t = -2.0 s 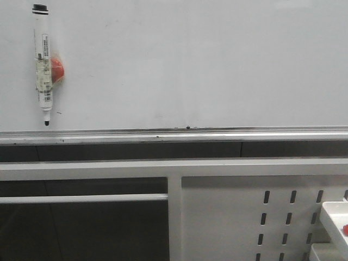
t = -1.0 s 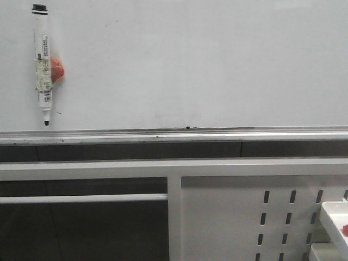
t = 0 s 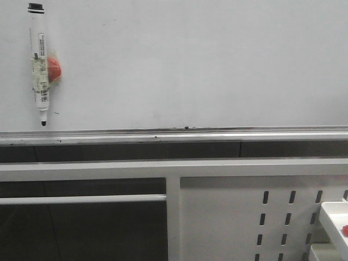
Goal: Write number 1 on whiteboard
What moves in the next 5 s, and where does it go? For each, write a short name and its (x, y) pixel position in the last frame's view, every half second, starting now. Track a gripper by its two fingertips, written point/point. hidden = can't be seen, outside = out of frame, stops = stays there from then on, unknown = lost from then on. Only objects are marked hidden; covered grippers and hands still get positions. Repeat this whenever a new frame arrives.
white marker with taped red magnet: (44, 65) (44, 65) (44, 65) (44, 65) (44, 65) (46, 64) (61, 54) (109, 44) (144, 67) (137, 88) (136, 92)
left gripper: outside outside outside (51, 97)/(24, 93) (69, 95)/(48, 92) (80, 99)/(64, 97) (87, 91)/(72, 86) (122, 98)/(109, 81) (154, 129)/(138, 99) (145, 146)/(130, 114) (142, 150)/(127, 119)
right gripper: outside outside outside outside outside outside outside outside outside (178, 24)/(208, 17) (104, 65)/(144, 55)

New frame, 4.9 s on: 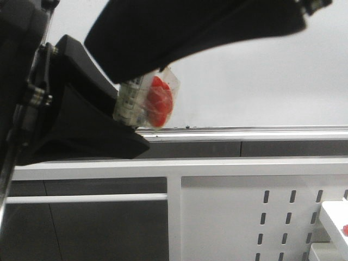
white marker with taped red magnet: (137, 89) (134, 103) (136, 39) (224, 0) (222, 0) (210, 8) (212, 49) (215, 90) (97, 78) hidden hidden
left gripper: (145, 146)/(129, 115) (134, 167)/(119, 136) (115, 41)/(92, 27) outside outside outside outside outside outside outside outside
right gripper: (101, 63)/(144, 52) (117, 75)/(144, 68) (128, 14)/(152, 8) outside (241, 7)/(241, 1) (212, 42)/(226, 10) (203, 82)/(215, 45) (195, 123)/(204, 81) (84, 63)/(108, 42) outside outside

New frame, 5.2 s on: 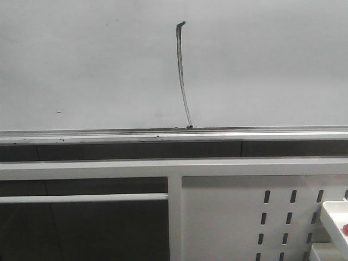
white marker with taped red magnet: hidden hidden hidden hidden hidden (11, 0) (80, 0) (110, 27) (113, 29) stops
left gripper: outside outside outside outside outside (34, 2)/(17, 3) (101, 17)/(86, 19) (141, 29)/(125, 46) (142, 26)/(128, 52) (142, 23)/(126, 51) (133, 31)/(101, 44)

